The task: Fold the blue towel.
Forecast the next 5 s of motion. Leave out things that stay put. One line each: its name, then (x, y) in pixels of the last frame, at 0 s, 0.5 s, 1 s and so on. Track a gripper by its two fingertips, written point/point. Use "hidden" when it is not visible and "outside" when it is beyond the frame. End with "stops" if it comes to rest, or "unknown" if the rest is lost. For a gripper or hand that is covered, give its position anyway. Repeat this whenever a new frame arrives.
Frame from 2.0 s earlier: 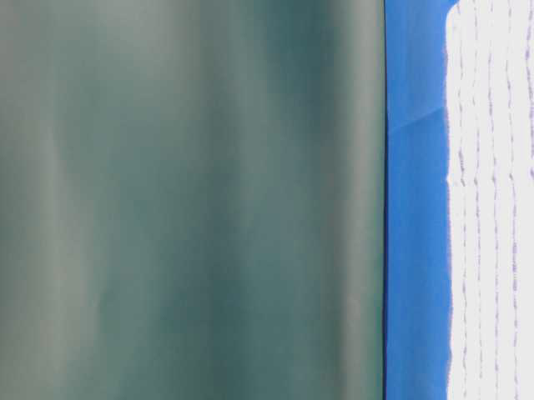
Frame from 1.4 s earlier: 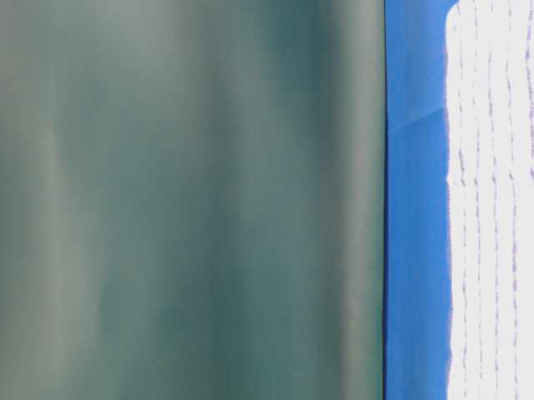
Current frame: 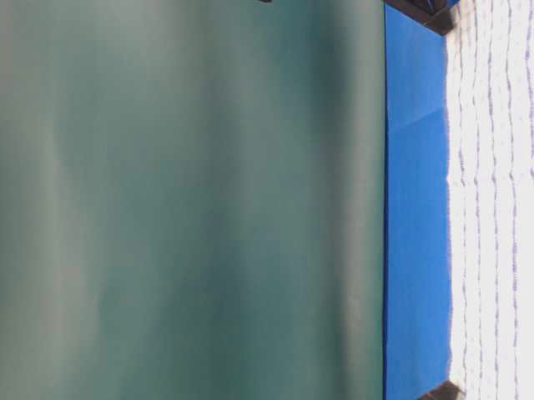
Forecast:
white towel with blue stripes: (496, 200) (496, 200) (495, 200) (490, 198) (477, 200) (482, 198) (517, 188) (527, 189) (530, 200) stops
left gripper: (451, 383)/(464, 394) (454, 388)/(460, 392) (447, 386)/(455, 393) (433, 387)/(441, 394) (426, 389)/(434, 396) outside outside outside outside outside outside
right gripper: (444, 35)/(453, 28) (449, 39)/(456, 33) (437, 39)/(445, 33) (417, 40)/(425, 34) (404, 24)/(412, 18) (386, 7)/(394, 2) outside outside outside outside outside

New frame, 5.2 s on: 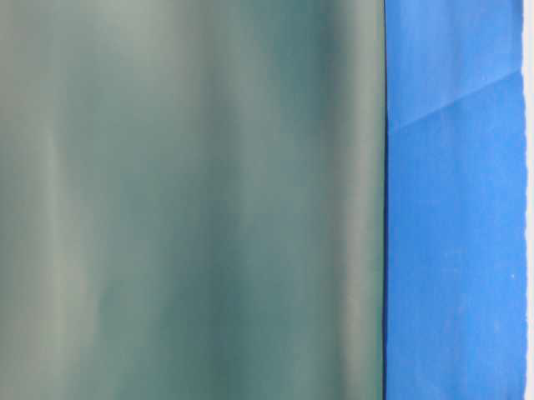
white towel with blue stripes: (530, 200) (528, 200) (527, 200) (479, 203) (464, 201) (429, 163) (411, 63) (426, 44) (447, 46) (467, 99) (474, 155)
left gripper: outside outside outside outside (360, 357)/(370, 367) (337, 205)/(347, 214) (327, 32)/(337, 34) (350, 0)/(360, 0) (380, 0)/(391, 1) (439, 35)/(454, 43) (475, 73)/(493, 82)
right gripper: outside outside outside outside (355, 38)/(364, 31) (300, 71)/(308, 64) (269, 77)/(276, 71) (277, 91)/(284, 85) (293, 109)/(299, 103) (344, 171)/(350, 165) (353, 191)/(360, 185)

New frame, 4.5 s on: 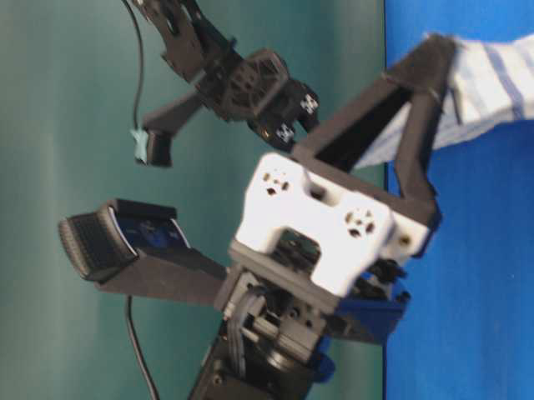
white towel with blue stripes: (467, 98) (474, 154) (477, 188) (477, 188) (477, 188) (477, 188) (477, 188) (477, 188) (476, 187) (475, 187) (469, 185)
left gripper: (439, 35)/(454, 42) (475, 73)/(492, 81) (453, 132)/(470, 141) (348, 223)/(361, 229) (294, 271)/(305, 276) (298, 271)/(308, 275) (341, 239)/(350, 242) (389, 226)/(397, 230) (410, 223)/(417, 228) (410, 221)/(417, 226) (403, 226)/(411, 231)
right gripper: (344, 171)/(350, 165) (353, 191)/(360, 185) (348, 194)/(355, 188) (321, 175)/(328, 169) (304, 132)/(311, 125) (312, 107)/(320, 99) (350, 129)/(357, 122) (393, 144)/(400, 138) (413, 147)/(420, 141) (414, 144)/(421, 137) (406, 134)/(413, 127)

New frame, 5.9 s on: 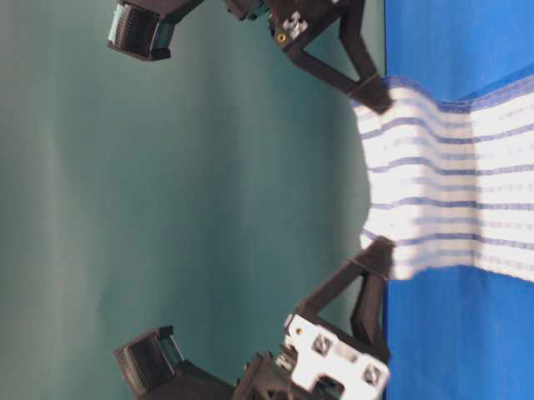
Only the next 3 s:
white towel with blue stripes: (455, 179) (480, 175) (506, 175) (509, 179) (509, 183) stops
left gripper: (383, 238)/(394, 243) (450, 249)/(465, 257) (503, 255)/(520, 264) (495, 268)/(519, 284) (461, 291)/(498, 320) (341, 341)/(365, 393) outside
right gripper: (382, 112)/(391, 104) (452, 102)/(464, 92) (501, 95)/(515, 83) (489, 87)/(508, 70) (449, 77)/(478, 53) (338, 35)/(353, 3) outside

